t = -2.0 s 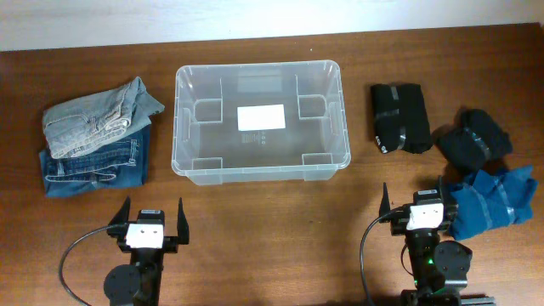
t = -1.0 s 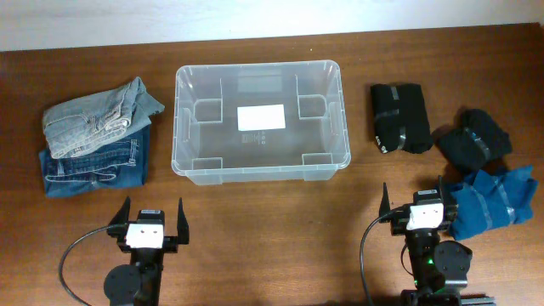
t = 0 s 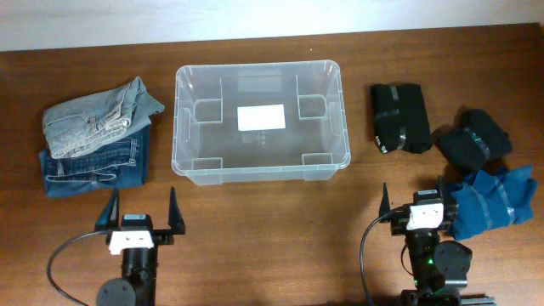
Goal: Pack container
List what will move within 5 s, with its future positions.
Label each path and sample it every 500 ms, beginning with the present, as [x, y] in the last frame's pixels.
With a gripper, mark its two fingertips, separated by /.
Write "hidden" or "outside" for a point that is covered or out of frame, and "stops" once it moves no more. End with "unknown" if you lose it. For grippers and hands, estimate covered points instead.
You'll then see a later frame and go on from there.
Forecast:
light blue folded jeans: [99, 117] [99, 117] [99, 117] [99, 117] [99, 117] [99, 117] [103, 105] [108, 89] [113, 73] [202, 49] [238, 74]
robot's left gripper: [118, 189]/[170, 188] [93, 119]/[150, 117] [129, 86]/[176, 89] [75, 79]/[121, 63] [73, 113]/[119, 104] [86, 119]/[126, 135] [80, 121]/[116, 143] [97, 127]/[102, 130] [89, 93]/[96, 96] [151, 35]/[158, 41] [202, 62]/[207, 69]

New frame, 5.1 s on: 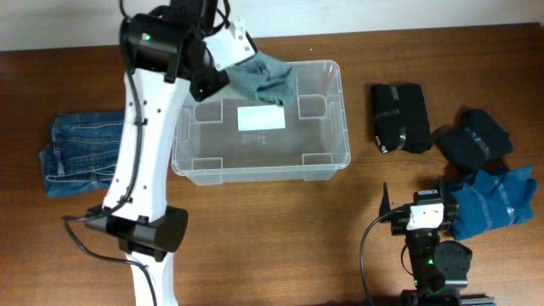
light blue folded jeans: [243, 81] [246, 85] [245, 115] [244, 133] stops
dark blue folded jeans: [96, 152] [96, 152] [96, 152] [96, 152] [96, 152] [96, 152] [96, 152] [96, 152] [96, 152] [96, 152] [98, 139]
robot's left gripper: [208, 69]/[212, 76] [214, 71]/[217, 77] [203, 56]/[225, 88] [177, 51]/[216, 78] [33, 120]/[67, 87] [82, 170]/[98, 134] [95, 176]/[109, 141] [65, 166]/[84, 129] [97, 195]/[111, 160] [93, 195]/[107, 161] [89, 165]/[90, 164]

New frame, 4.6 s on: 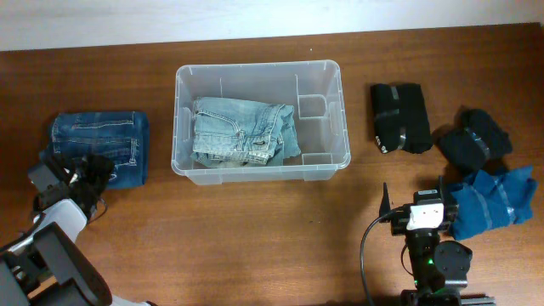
dark blue folded jeans: [96, 152] [99, 134] [105, 106] [128, 53] [222, 64] [248, 94] [273, 122] [273, 122] [273, 122] [271, 120] [268, 118]
robot's left gripper: [92, 191]/[105, 158] [88, 150]/[88, 149] [67, 101]/[68, 100] [122, 41]/[125, 42] [221, 49]/[222, 52] [246, 47]/[246, 47] [246, 42]/[252, 54] [224, 97]/[257, 124] [225, 120]/[243, 120] [237, 122]/[237, 122] [237, 99]/[238, 99]

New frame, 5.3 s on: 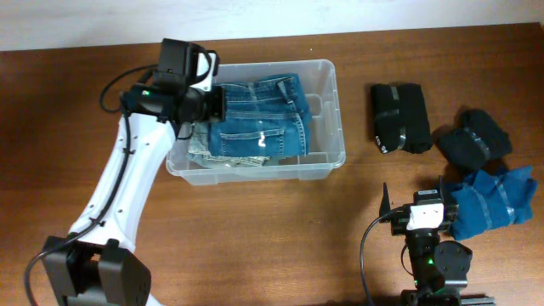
light blue folded jeans: [239, 133] [208, 135] stops
dark blue folded jeans: [259, 117] [225, 116] [214, 115] [209, 119] [204, 125] stops
clear plastic bin: [256, 122] [223, 122] [219, 122] stops
blue taped cloth bundle: [490, 201] [490, 201] [490, 201] [490, 201] [490, 201] [489, 201] [487, 201] [484, 201] [480, 199] [469, 164] [399, 96]
robot's left gripper: [216, 101]/[216, 101] [189, 89]/[190, 89] [180, 92]/[181, 92] [125, 93]/[172, 89] [154, 56]/[199, 55] [166, 32]/[210, 35] [163, 43]/[207, 44] [153, 45]/[199, 48] [150, 45]/[197, 47] [146, 39]/[193, 41] [136, 36]/[186, 37]
robot's right gripper: [387, 184]/[434, 177] [387, 184]/[434, 177] [387, 184]/[434, 177] [387, 184]/[434, 177] [387, 183]/[434, 177] [389, 177]/[438, 172] [393, 142]/[442, 139] [473, 180]/[497, 219] [478, 197]/[487, 215] [472, 204]/[474, 208] [366, 98]/[370, 97]

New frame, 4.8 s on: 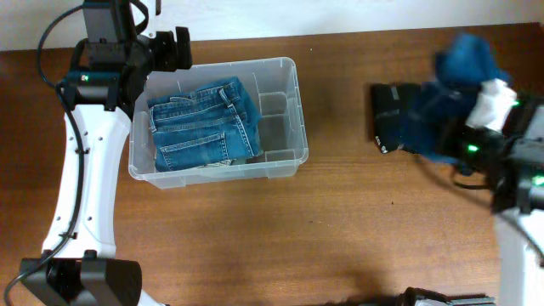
blue taped cloth bundle: [453, 99] [292, 92] [286, 100] [280, 108] [275, 115] [270, 120] stops
rectangular black taped cloth bundle: [400, 118] [400, 118] [400, 118] [400, 118] [400, 118] [400, 118] [400, 118] [400, 118] [400, 118] [400, 118] [390, 102]
robot's left gripper: [138, 34]/[187, 35] [136, 42]/[185, 44] [134, 46]/[183, 48] stops
robot's right gripper: [429, 112]/[433, 113] [296, 110]/[299, 109] [275, 109]/[278, 108] [262, 118]/[282, 114] [260, 104]/[275, 101] [266, 132]/[277, 129] [282, 95]/[311, 89] [428, 82]/[464, 96] [411, 120]/[443, 125] [409, 125]/[426, 128] [406, 131]/[407, 131]

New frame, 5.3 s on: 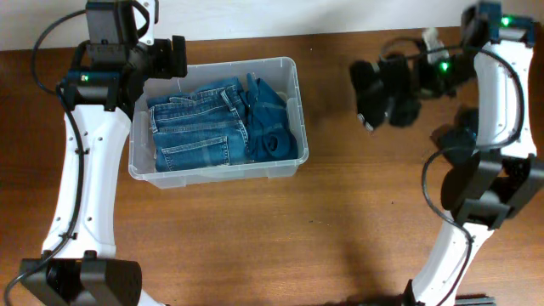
rectangular black taped cloth bundle: [384, 93] [313, 85] [267, 98] [271, 105] stops
robot's left gripper: [131, 44]/[180, 46] [130, 41]/[180, 43] [130, 41]/[180, 43] [130, 41]/[180, 43] [130, 41]/[180, 43] [130, 41]/[180, 43] [130, 42]/[180, 44] [130, 42]/[180, 44] [113, 44]/[165, 44] [117, 47]/[167, 47] [118, 42]/[168, 42]
robot's right gripper: [395, 90]/[395, 90] [289, 81]/[289, 81] [277, 107]/[277, 108] [268, 97]/[293, 96] [278, 107]/[278, 107] [279, 102]/[285, 101] [267, 121]/[273, 120] [300, 81]/[325, 80] [473, 99]/[503, 121] [468, 156]/[489, 175] [462, 157]/[462, 158]

